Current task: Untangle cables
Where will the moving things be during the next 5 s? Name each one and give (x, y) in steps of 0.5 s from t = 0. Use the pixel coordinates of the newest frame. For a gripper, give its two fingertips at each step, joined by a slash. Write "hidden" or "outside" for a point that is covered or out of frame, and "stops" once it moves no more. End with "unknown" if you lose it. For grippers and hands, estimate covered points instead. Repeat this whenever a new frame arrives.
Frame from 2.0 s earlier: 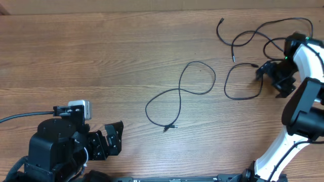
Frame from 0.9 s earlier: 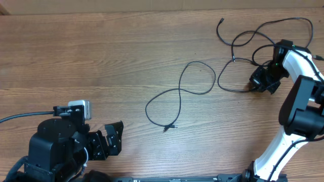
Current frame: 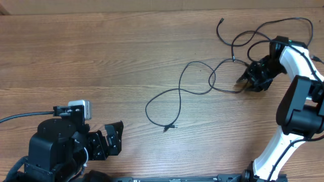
thin black cable: (180, 95) (180, 95) (180, 95) (180, 95) (180, 95) (180, 95) (180, 95) (181, 95) (187, 92) (217, 98) (248, 112)
robot's right gripper: (238, 82)/(245, 89) (243, 69)/(259, 82) (223, 67)/(244, 76) (177, 91)/(202, 93) (171, 109)/(189, 112) (174, 114)/(189, 117) (180, 117)/(188, 118) (184, 115)/(184, 115) (199, 102)/(199, 102) (256, 97)/(256, 97) (319, 107)/(319, 107)

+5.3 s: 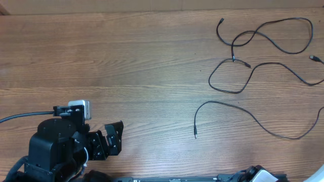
thin black cable: (266, 120) (262, 116) (258, 112) (258, 112) (258, 112) (258, 112) (258, 112) (258, 112) (265, 114) (281, 116) (291, 117)
robot's right gripper: outside outside (302, 100)/(304, 104) (252, 84)/(263, 95) (205, 90)/(224, 94) (189, 91)/(210, 95) (188, 102)/(206, 106) (194, 113)/(200, 114) (202, 117)/(202, 117) (237, 119)/(237, 119) (251, 117)/(252, 118)

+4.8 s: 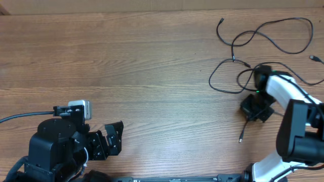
thin black cable: (291, 117) (291, 117) (291, 117) (291, 117) (291, 117) (291, 117) (290, 117) (289, 114) (288, 108) (287, 109) (285, 111)
robot's right gripper: (250, 120)/(250, 120) (246, 97)/(265, 111) (273, 82)/(288, 102) (298, 91)/(309, 114) (296, 94)/(307, 113) (291, 101)/(299, 115) (292, 104)/(296, 113) (294, 102)/(294, 102) (296, 85)/(296, 85) (288, 93)/(288, 93) (287, 111)/(287, 111)

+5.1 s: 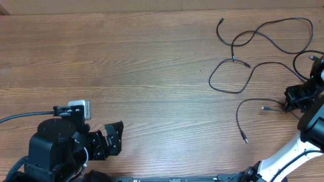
robot's right gripper: (286, 111)/(287, 113) (279, 101)/(292, 122) (292, 86)/(305, 111) (273, 84)/(294, 108) (258, 112)/(281, 133) (253, 117)/(277, 138) (258, 106)/(281, 126) (241, 95)/(266, 102) (232, 100)/(256, 99) (230, 102)/(253, 99) (236, 99)/(261, 97)

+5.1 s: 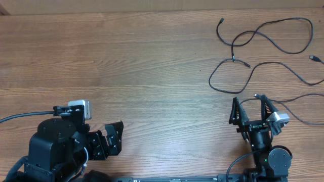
robot's left gripper: (91, 127)/(122, 124) (91, 127)/(122, 124) (91, 127)/(122, 124) (91, 127)/(122, 124) (91, 127)/(122, 124) (91, 127)/(122, 124) (91, 127)/(122, 124) (91, 127)/(122, 124) (90, 127)/(121, 124) (91, 110)/(123, 114) (95, 108)/(125, 115)

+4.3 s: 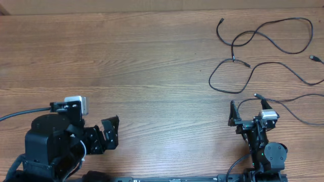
robot's left gripper: (86, 121)/(117, 119) (96, 103)/(126, 111) (93, 109)/(123, 117) (98, 103)/(127, 113) (97, 108)/(125, 115) (96, 106)/(124, 114) (92, 104)/(121, 111) (91, 99)/(120, 106) (88, 100)/(117, 103) (88, 106)/(115, 107) (84, 107)/(112, 106)

